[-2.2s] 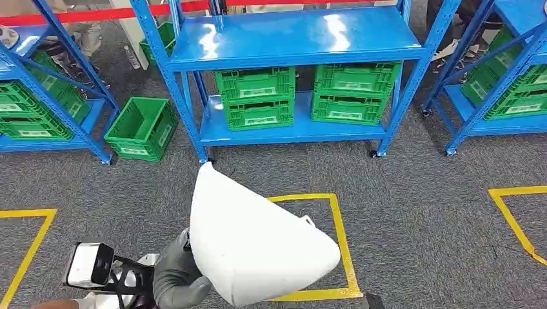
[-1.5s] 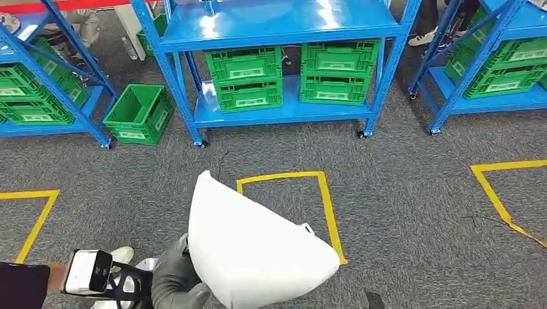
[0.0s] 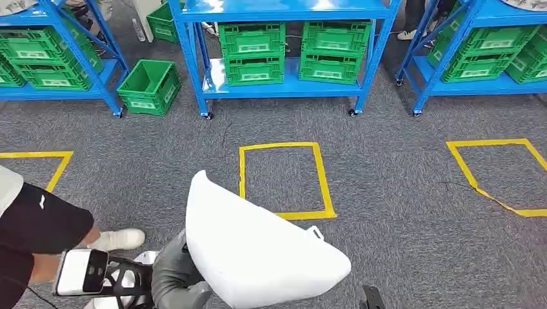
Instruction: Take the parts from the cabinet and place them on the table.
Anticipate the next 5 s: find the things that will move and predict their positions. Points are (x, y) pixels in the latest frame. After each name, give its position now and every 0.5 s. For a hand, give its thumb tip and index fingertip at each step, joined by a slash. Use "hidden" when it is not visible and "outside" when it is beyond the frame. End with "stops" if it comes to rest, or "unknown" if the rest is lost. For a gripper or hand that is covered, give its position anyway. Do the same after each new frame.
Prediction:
white plastic mirror cover: (258, 248) (262, 253) (267, 259) (268, 257) (264, 255) (264, 254) (268, 259) (272, 265) (272, 266) stops
left robot hand: (208, 288)/(210, 241) (212, 293)/(212, 244) (217, 298)/(214, 248) (218, 296)/(218, 246) (214, 295)/(214, 246) (215, 293)/(214, 243) (217, 295)/(216, 244) (221, 299)/(220, 247) stops
human hand on the left: outside outside outside outside outside outside outside (18, 209)/(32, 189) (59, 182)/(72, 165) (98, 160)/(112, 146) (133, 145)/(147, 132)

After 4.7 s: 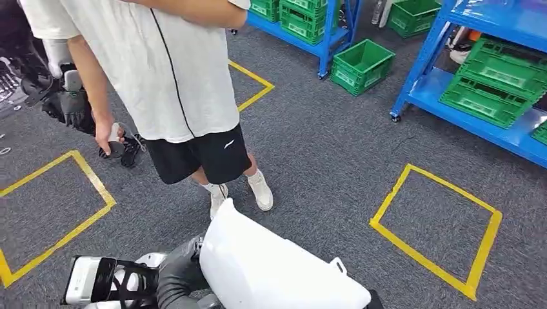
human hand on the left: (109, 154)/(122, 140) (150, 139)/(164, 127) (177, 130)/(192, 120) (222, 124)/(238, 116) (253, 126)/(270, 119) (281, 129)/(299, 124) (308, 132)/(327, 130) (335, 141)/(354, 139) (350, 148)/(371, 148) (378, 162)/(400, 164) (417, 182)/(442, 188)

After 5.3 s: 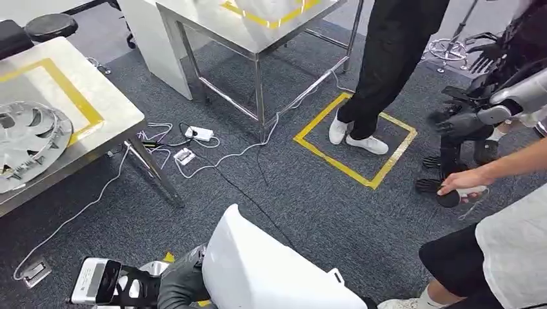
white plastic mirror cover: (274, 278) (278, 276) (274, 273) (273, 271) (267, 269) (264, 267) (262, 265) (261, 263) (267, 259) (273, 255) (278, 251)
left robot hand: (222, 308)/(224, 254) (225, 307)/(227, 253) (222, 304)/(225, 251) (221, 302)/(224, 249) (216, 303)/(219, 251) (214, 303)/(215, 252) (212, 302)/(213, 251) (212, 301)/(212, 250) (215, 296)/(217, 246) (218, 290)/(223, 241) (221, 285)/(227, 237)
human hand on the left: (438, 193)/(464, 201) (497, 243)/(527, 257) (530, 285)/(544, 296) outside outside outside outside outside outside outside outside

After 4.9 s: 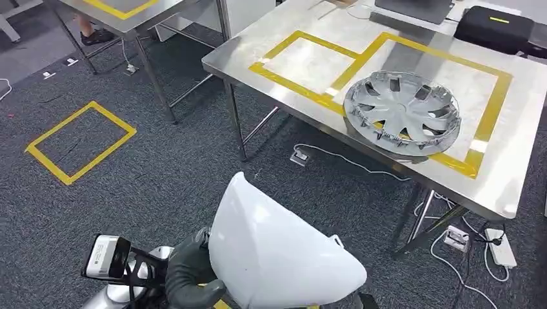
white plastic mirror cover: (278, 251) (277, 250) (276, 250) (275, 256) (277, 262) (275, 262) (273, 261) (272, 262) stops
left robot hand: (221, 285)/(227, 237) (221, 284)/(227, 236) (221, 284)/(226, 236) (220, 288)/(225, 240) (222, 292)/(226, 244) (221, 292)/(225, 243) stops

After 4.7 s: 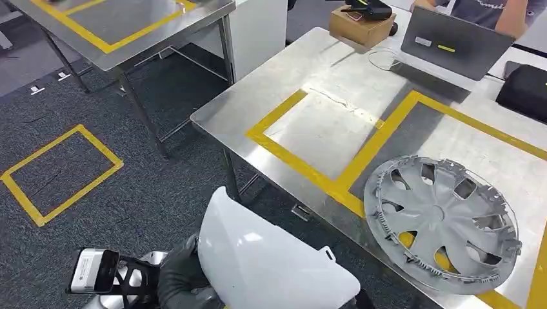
white plastic mirror cover: (268, 262) (269, 261) (272, 264) (280, 259) (288, 214) (267, 156) (244, 130) (223, 134) (217, 130) (215, 133) (213, 138)
left robot hand: (217, 295)/(219, 243) (218, 294)/(220, 242) (219, 295)/(221, 243) (227, 288)/(228, 237) (245, 254)/(240, 212) (246, 188)/(236, 164) (245, 154)/(242, 140) (228, 153)/(229, 138) (223, 150)/(226, 132) (227, 158)/(240, 138) (233, 170)/(257, 147)

